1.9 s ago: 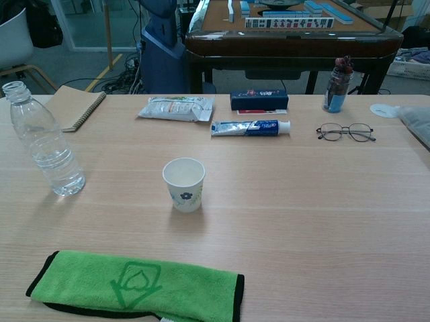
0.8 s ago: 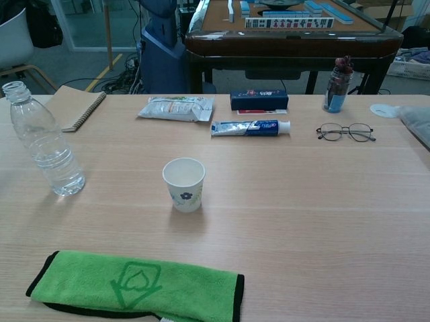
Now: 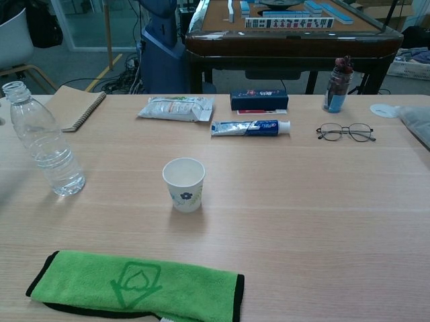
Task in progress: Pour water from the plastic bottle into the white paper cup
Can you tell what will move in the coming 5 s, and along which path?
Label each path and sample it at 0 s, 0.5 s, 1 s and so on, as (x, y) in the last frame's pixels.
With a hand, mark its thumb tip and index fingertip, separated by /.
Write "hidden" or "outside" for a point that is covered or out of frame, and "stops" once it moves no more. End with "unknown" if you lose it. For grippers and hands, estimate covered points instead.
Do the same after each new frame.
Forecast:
clear plastic water bottle: (45, 142) (45, 142) (45, 142) (48, 141) (50, 142) (51, 142) (54, 141) (50, 143) (49, 132) (62, 134) (83, 142)
five-fingered robot hand: (0, 170)/(3, 121) (18, 167)/(20, 115) (40, 162)/(41, 113) (57, 159)/(58, 115) (63, 162)/(65, 124) (67, 163)/(69, 133) (71, 162)/(70, 134) (71, 162)/(66, 135) (72, 152)/(66, 127) (81, 162)/(77, 126) (94, 171)/(100, 129)

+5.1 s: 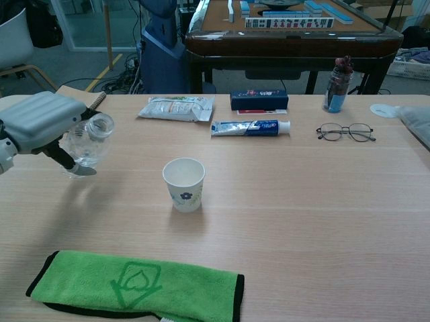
clear plastic water bottle: (85, 143) (96, 148) (100, 147) (104, 148) (104, 147) (111, 147) (115, 143) (116, 140) (111, 138) (110, 140) (110, 146)
five-fingered robot hand: (95, 172)/(103, 129) (102, 173)/(116, 133) (103, 171)/(120, 134) (106, 172)/(123, 137) (102, 170)/(123, 139) (106, 170)/(130, 140) (108, 166)/(135, 137) (108, 164)/(137, 135) (104, 161)/(133, 134) (104, 163)/(133, 136) (105, 170)/(132, 139)

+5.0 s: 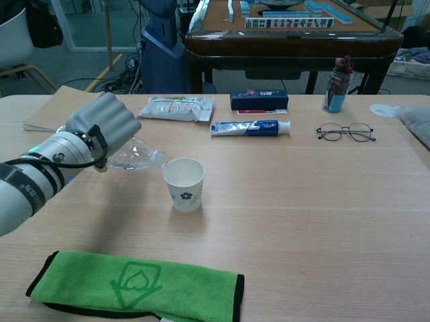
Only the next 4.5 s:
clear plastic water bottle: (110, 146) (108, 150) (94, 128) (70, 107) (40, 116) (36, 134) (41, 143) stops
five-fingered robot hand: (105, 170)/(132, 139) (109, 174)/(123, 134) (109, 151)/(107, 111) (95, 126)/(83, 99) (69, 127)/(54, 105) (62, 144)/(48, 123) (60, 155)/(52, 128) (46, 165)/(40, 118) outside outside

